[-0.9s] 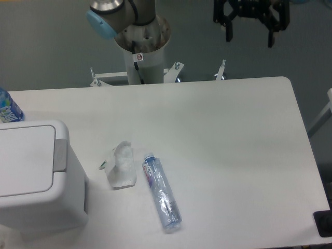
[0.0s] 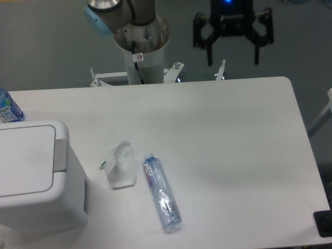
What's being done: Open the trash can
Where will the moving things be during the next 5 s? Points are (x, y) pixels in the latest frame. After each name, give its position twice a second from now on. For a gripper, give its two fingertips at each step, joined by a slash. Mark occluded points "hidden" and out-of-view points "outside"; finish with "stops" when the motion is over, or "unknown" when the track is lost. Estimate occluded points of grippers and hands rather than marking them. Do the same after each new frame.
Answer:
gripper: (255, 61)/(213, 63) (216, 97)/(173, 104) (156, 130)/(113, 135) (127, 144)/(86, 149) (117, 148)/(75, 153) (111, 151)/(69, 156) (106, 153)/(65, 158) (103, 156)/(62, 161) (104, 157)/(62, 161) (104, 157)/(62, 162) (115, 155)/(71, 160)

